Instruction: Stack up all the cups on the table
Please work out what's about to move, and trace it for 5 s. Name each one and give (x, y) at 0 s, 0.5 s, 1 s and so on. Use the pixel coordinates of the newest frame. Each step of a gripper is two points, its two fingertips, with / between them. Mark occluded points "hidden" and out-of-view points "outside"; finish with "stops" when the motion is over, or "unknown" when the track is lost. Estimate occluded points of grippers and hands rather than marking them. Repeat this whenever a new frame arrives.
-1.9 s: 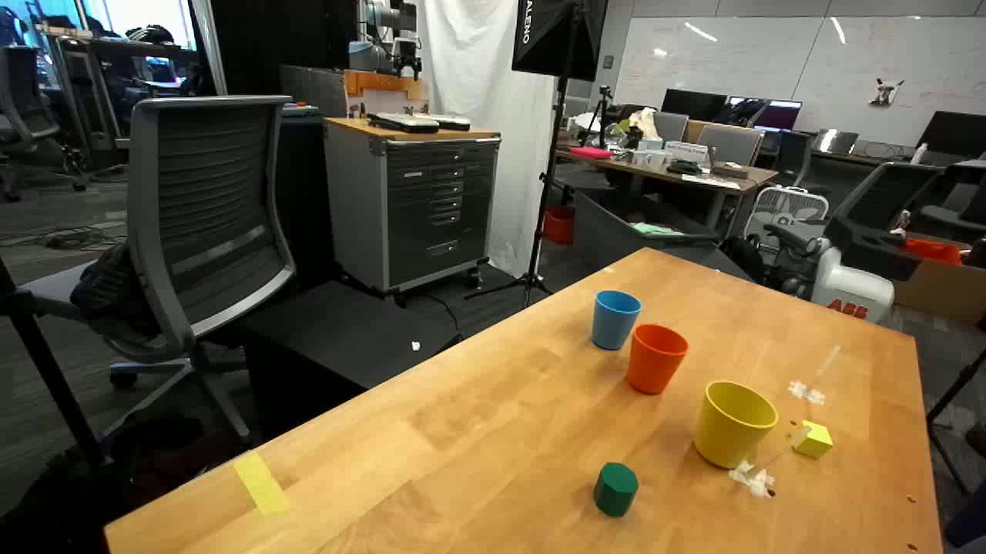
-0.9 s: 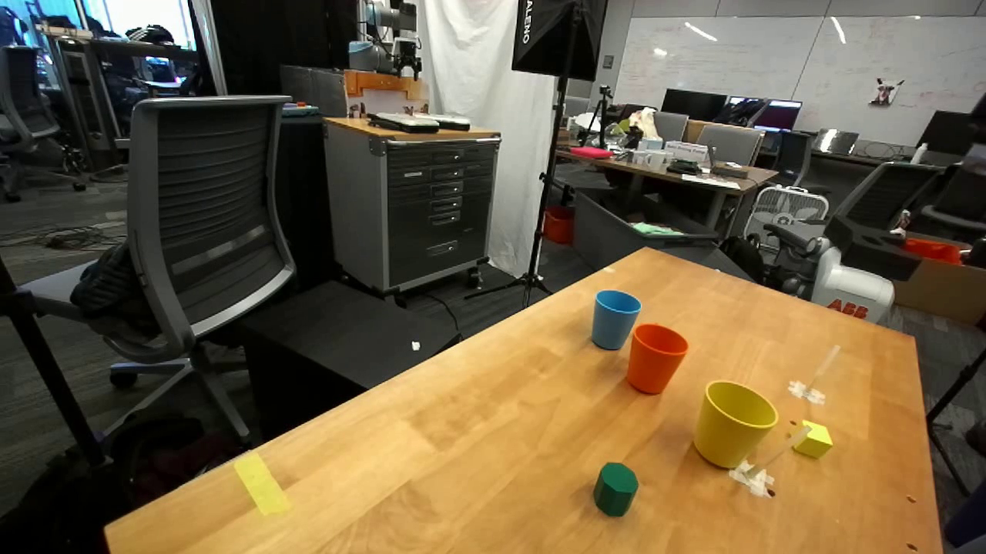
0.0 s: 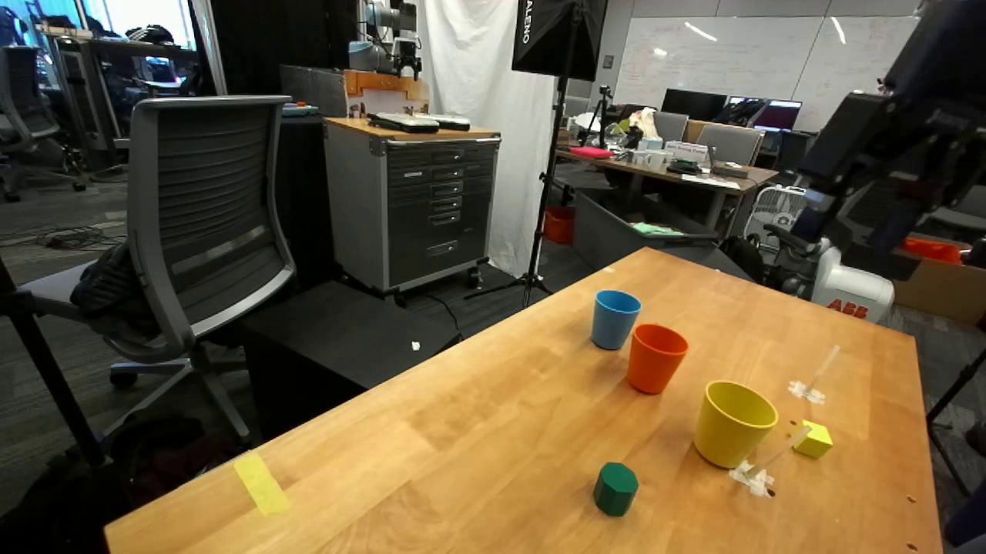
yellow cup: (733, 425) (733, 425) (733, 425) (733, 425) (733, 425) (733, 425) (733, 425) (733, 425) (730, 425) (725, 412) (712, 358)
gripper: (875, 247)/(806, 239) (792, 278)/(726, 273) (762, 311)/(700, 310) (732, 338)/(672, 338) (739, 369)/(681, 375) (749, 381)/(693, 391) (746, 405)/(690, 418) (730, 419)/(688, 430) (708, 420)/(698, 422) (703, 409)/(699, 409) (686, 346)/(683, 346)

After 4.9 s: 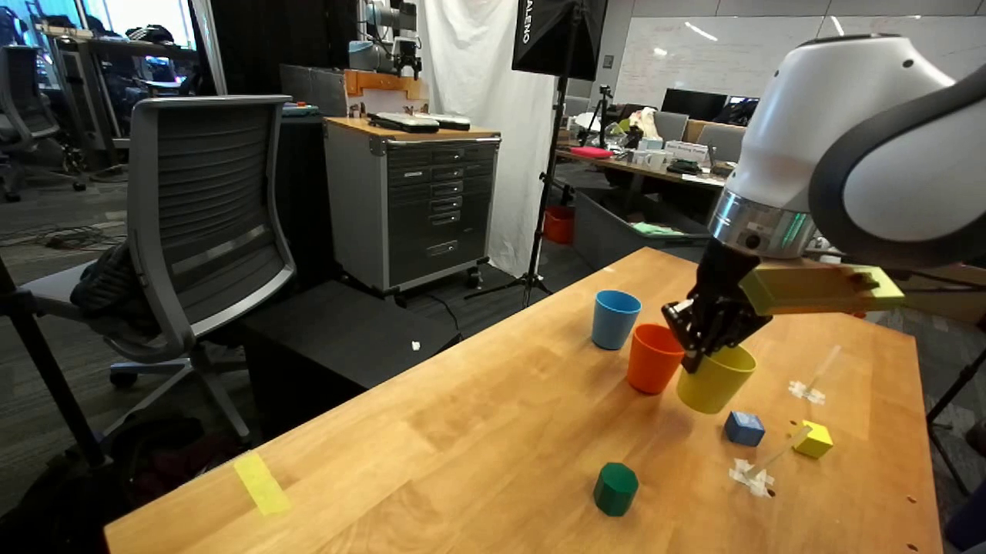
yellow cup: (715, 377) (704, 308) (699, 288) (689, 302) (678, 319) (667, 336) (659, 348) stops
gripper: (692, 369)/(688, 369) (680, 295)/(677, 295) (676, 276)/(672, 276) (667, 290)/(663, 290) (653, 303)/(650, 303) (662, 313)/(639, 312) (678, 304)/(623, 301) (681, 315)/(622, 313) (675, 327)/(617, 326) (670, 336)/(613, 335) (658, 348)/(622, 349)

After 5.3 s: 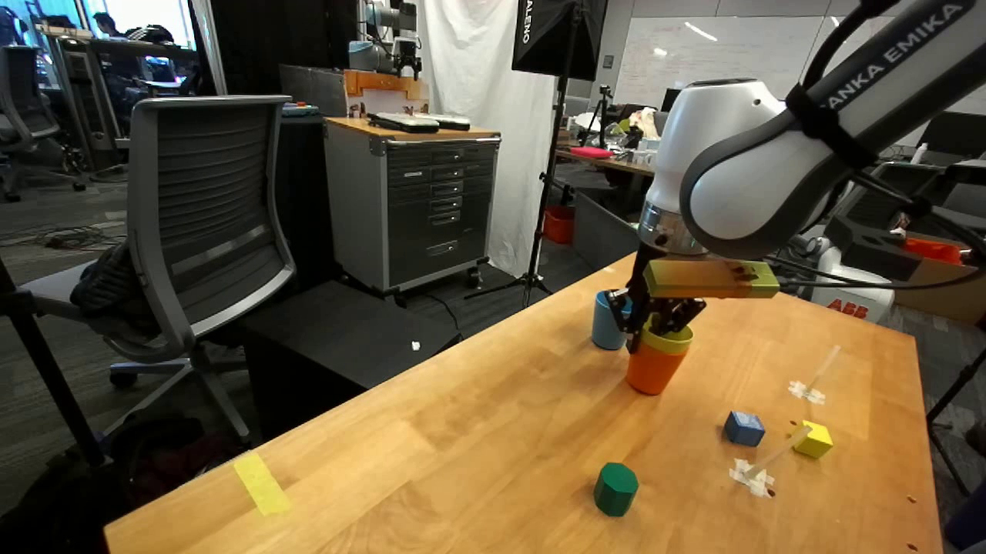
yellow cup: (659, 349) (662, 322) (664, 294) (659, 250) (649, 249) (639, 267) (631, 280) (623, 293) stops
orange cup: (656, 359) (658, 331) (659, 304) (654, 258) (644, 256) (635, 276) (628, 289) (621, 303) stops
gripper: (648, 350)/(630, 350) (640, 342)/(635, 342) (640, 296)/(635, 295) (637, 238)/(632, 237) (628, 237)/(624, 236) (621, 268)/(617, 267) (620, 273)/(616, 271) (635, 279)/(604, 272) (644, 264)/(592, 251) (653, 221)/(597, 210) (698, 241)/(642, 240)

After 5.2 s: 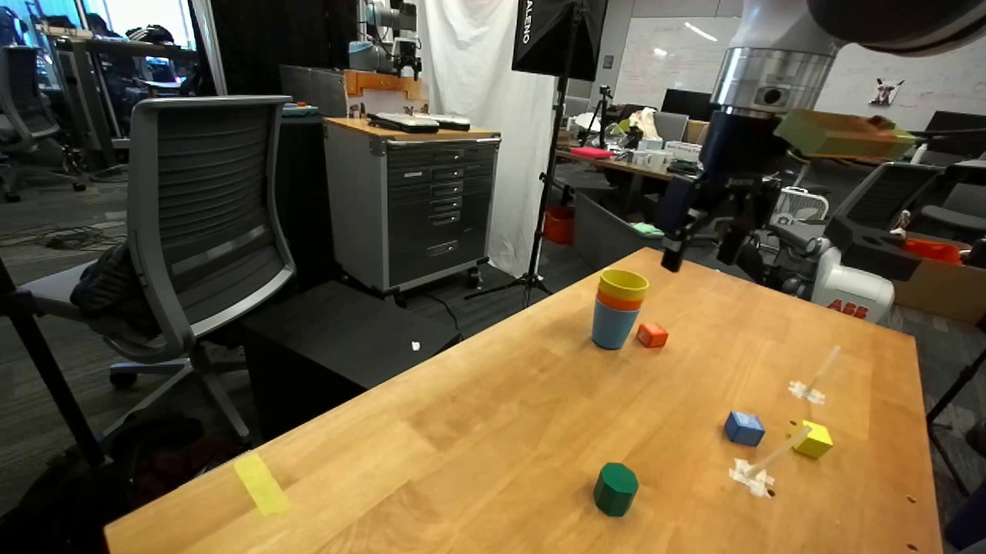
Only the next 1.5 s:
gripper: (723, 262)/(672, 270) (775, 289)/(753, 314) (783, 291)/(766, 320) unknown

